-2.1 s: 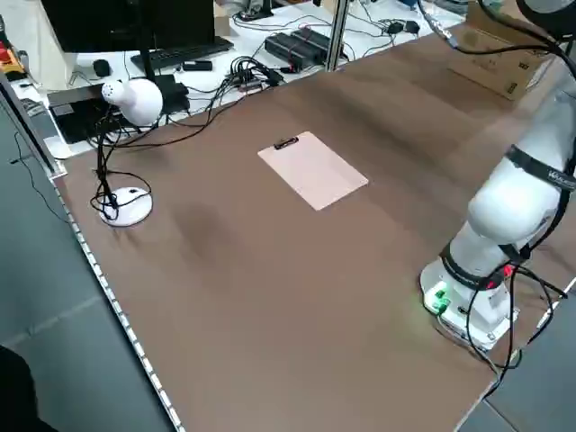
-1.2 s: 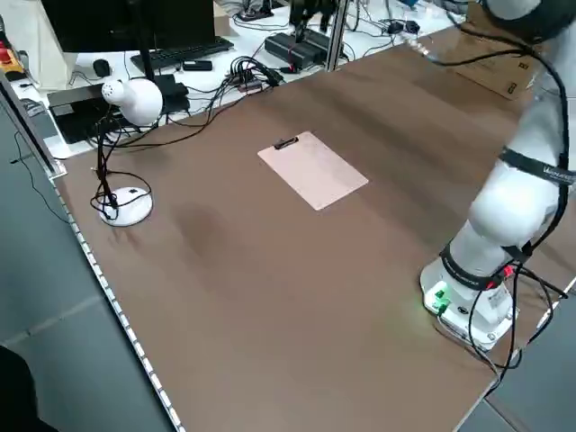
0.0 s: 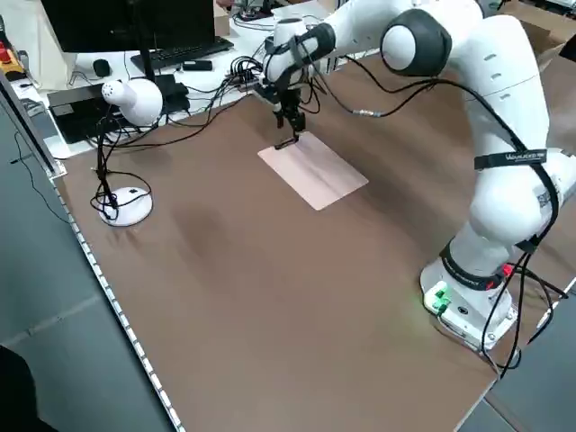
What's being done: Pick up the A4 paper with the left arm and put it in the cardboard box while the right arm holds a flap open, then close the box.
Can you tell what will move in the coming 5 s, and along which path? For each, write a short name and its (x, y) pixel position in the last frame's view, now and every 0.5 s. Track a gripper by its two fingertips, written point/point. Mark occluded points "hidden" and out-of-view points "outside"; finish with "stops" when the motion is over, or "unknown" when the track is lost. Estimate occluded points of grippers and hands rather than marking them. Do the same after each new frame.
pale pink A4 paper with black clip: (313, 170) (313, 170) (313, 170) (310, 169) (308, 168) (303, 143) (298, 112) (303, 91) (315, 73) (338, 61) (365, 52)
brown cardboard box: (505, 51) (505, 51) (505, 51) (504, 50) (502, 50) (485, 54) (464, 59) (451, 66) (442, 73) (437, 82) (433, 88)
left gripper: (280, 127)/(296, 139) (279, 135)/(294, 146) (278, 141)/(292, 151) (279, 141)/(289, 147) (280, 140)/(286, 144) (279, 114)/(285, 115) (279, 80)/(285, 81) (300, 60)/(306, 61) (322, 44)/(326, 45) (343, 34)/(347, 35) (357, 25)/(362, 26)
right gripper: outside outside outside outside outside outside outside outside (438, 17)/(443, 18) (431, 27)/(436, 28) (430, 30)/(436, 31)

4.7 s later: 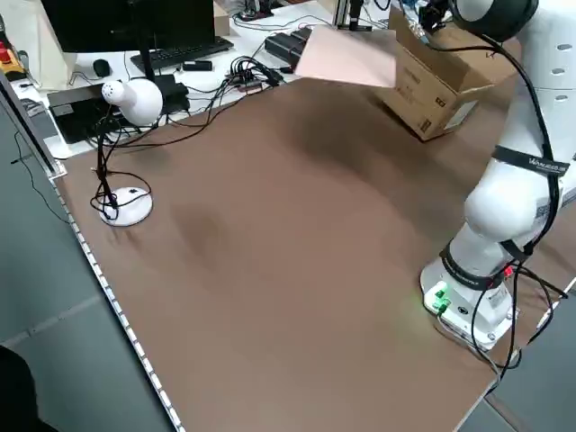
pale pink A4 paper with black clip: (347, 56) (376, 49) (405, 42) (421, 36) (427, 29) (433, 23) (436, 32) (437, 45) (438, 58) (441, 67) (444, 75)
brown cardboard box: (435, 85) (432, 90) (430, 94) (429, 96) (429, 96) (429, 96) (429, 96) (429, 96) (429, 96) (431, 98) (433, 99)
left gripper: (351, 30)/(356, 31) (361, 23)/(366, 23) (371, 15)/(376, 16) outside outside outside outside outside (399, 34)/(403, 35) (406, 45)/(411, 46) (414, 56)/(419, 57)

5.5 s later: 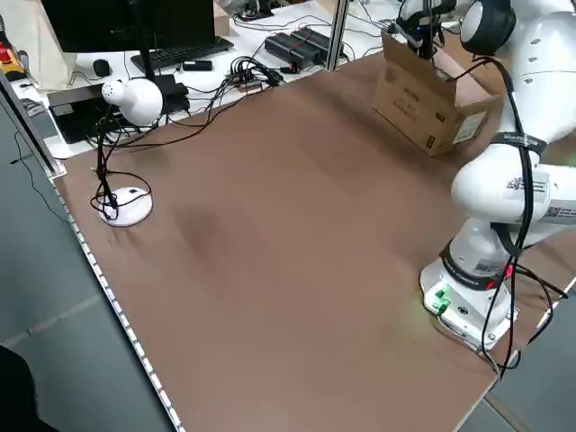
left gripper: (421, 67)/(428, 68) (408, 51)/(421, 52) (395, 36)/(415, 36) (400, 41)/(416, 42) (409, 53)/(419, 53) (418, 64)/(422, 65) (416, 63)/(421, 63) (415, 61)/(419, 62) (397, 56)/(401, 57) (354, 45)/(358, 46) (311, 34)/(315, 35)

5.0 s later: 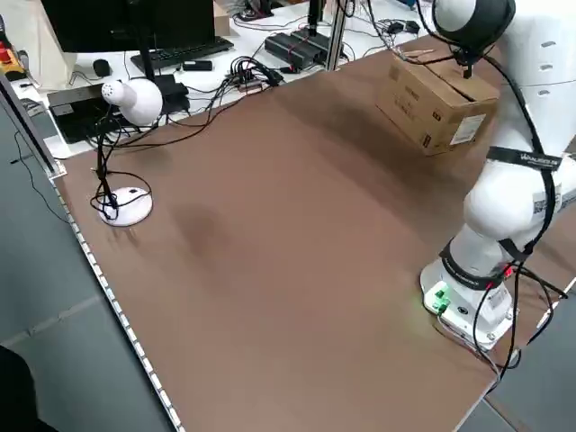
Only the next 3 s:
left gripper: (311, 34)/(315, 35) (292, 22)/(315, 16) outside outside (317, 7)/(322, 8) (316, 9)/(320, 10) (315, 11)/(319, 12)
right gripper: (465, 77)/(470, 77) (465, 77)/(469, 77) (467, 68)/(471, 68) (483, 44)/(487, 44) (494, 27)/(499, 28) stops

